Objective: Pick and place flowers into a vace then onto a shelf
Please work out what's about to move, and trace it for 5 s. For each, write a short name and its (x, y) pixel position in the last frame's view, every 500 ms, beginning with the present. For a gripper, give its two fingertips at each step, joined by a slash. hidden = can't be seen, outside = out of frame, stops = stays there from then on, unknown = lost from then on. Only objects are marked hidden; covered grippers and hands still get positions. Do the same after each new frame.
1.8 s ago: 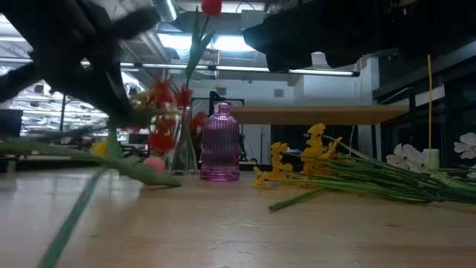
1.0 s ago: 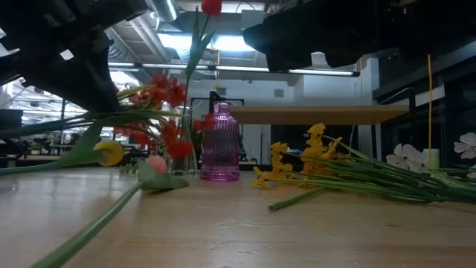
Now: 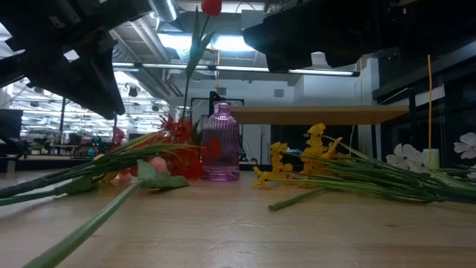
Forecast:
red flower bunch: (130, 159) (130, 159) (130, 159) (130, 160) (131, 151) (133, 141) (135, 116) (127, 42) (92, 13) (74, 17) (102, 14)
robot's left gripper: (116, 117)/(123, 114) (111, 136)/(130, 131) (109, 153)/(129, 150) (108, 163)/(128, 160) (110, 169)/(129, 167) (119, 166)/(121, 166) (118, 119)/(119, 119) (118, 37)/(119, 36) outside outside (107, 2)/(107, 2)
robot's right gripper: (266, 27)/(247, 37) (266, 27)/(247, 37) (267, 31)/(248, 40) (268, 33)/(248, 42) (268, 33)/(249, 43) (268, 33)/(249, 43) (268, 32)/(249, 43) (269, 34)/(249, 45) (319, 10)/(290, 30) outside outside/(252, 6)

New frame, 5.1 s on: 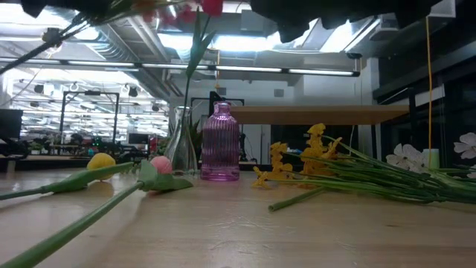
red flower bunch: (108, 13) (80, 16) (116, 16) (155, 15) (173, 18) (186, 28) (196, 43) (199, 50) (199, 57) (200, 66) (200, 67)
robot's left gripper: (105, 12)/(105, 11) outside outside outside (176, 5)/(176, 4) (185, 17)/(185, 17) (195, 42)/(195, 42) (198, 53)/(198, 52) (198, 58)/(199, 54) (194, 67)/(195, 62) (175, 53)/(175, 48)
robot's right gripper: outside/(252, 5) outside outside (244, 11)/(238, 19) (234, 33)/(231, 39) stops

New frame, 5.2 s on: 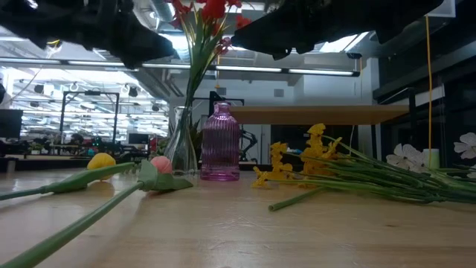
pink tulip: (118, 198) (118, 198) (118, 198) (118, 198) (118, 198) (121, 196) (140, 164) (161, 72) (149, 49) (136, 26) (164, 13)
robot's left gripper: (172, 52)/(172, 47) (169, 36)/(169, 29) (175, 33)/(180, 23) (144, 101)/(161, 90) (140, 141)/(161, 136) (135, 185)/(156, 185) (141, 183)/(143, 183) (170, 45)/(171, 45) outside outside outside
robot's right gripper: (234, 35)/(232, 41) (237, 40)/(234, 46) (254, 50)/(248, 55) (315, 6)/(293, 17) outside outside outside/(327, 2) (352, 13)/(322, 23) (300, 26)/(281, 34) (281, 12)/(266, 21) (276, 18)/(262, 26)

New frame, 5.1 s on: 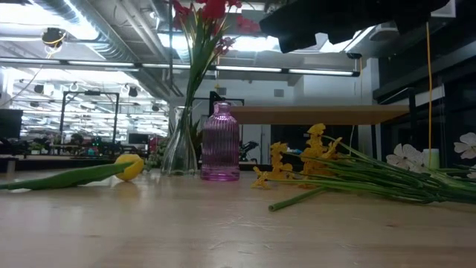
pink tulip: (171, 11) (178, 19) (183, 33) (185, 43) (187, 53) (189, 63) (188, 67) (187, 70) stops
robot's left gripper: outside outside outside (188, 15)/(188, 15) (198, 31)/(198, 31) (202, 52)/(202, 52) (198, 61)/(200, 60) (188, 46)/(190, 44) (180, 57)/(181, 54) (161, 38)/(158, 34) (132, 30)/(132, 30)
robot's right gripper: (276, 17)/(262, 26) (254, 29)/(246, 35) (251, 34)/(243, 40) (251, 34)/(243, 40) (250, 37)/(242, 43) (251, 41)/(243, 46) (252, 44)/(244, 49) (252, 44)/(244, 49) (250, 39)/(242, 45) (244, 28)/(239, 36) (261, 9)/(261, 10)

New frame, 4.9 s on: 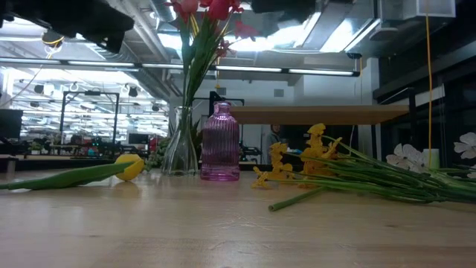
white flower bunch: (446, 167) (446, 167) (446, 167) (446, 167) (446, 167) (446, 167) (444, 163) (437, 129) (428, 77) (390, 42) (337, 25)
robot's left gripper: (132, 25)/(132, 25) (117, 32)/(117, 32) (104, 39)/(104, 39) (100, 52)/(100, 52) (100, 52)/(99, 52) (100, 54)/(99, 54) (99, 56)/(99, 56) (98, 57)/(98, 57) (97, 57)/(96, 57) (96, 57)/(96, 57) (92, 53)/(91, 53)
robot's right gripper: (255, 8)/(254, 10) (324, 30)/(324, 30) (475, 59)/(475, 59) outside outside outside outside outside outside outside outside

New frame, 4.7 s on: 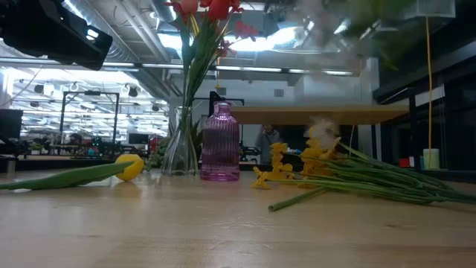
white flower bunch: (368, 33) (316, 19) (316, 25) (276, 20) (250, 19) (229, 19) (220, 19) (219, 19) (215, 19) (205, 17) (193, 15)
robot's left gripper: (96, 57)/(95, 57) (88, 46)/(88, 45) (94, 22)/(94, 22) (97, 23)/(93, 20) (110, 7)/outside (136, 12)/outside outside (166, 3)/outside outside outside outside
robot's right gripper: outside (414, 16)/(414, 17) outside (245, 4)/(246, 5) outside outside outside outside outside outside outside

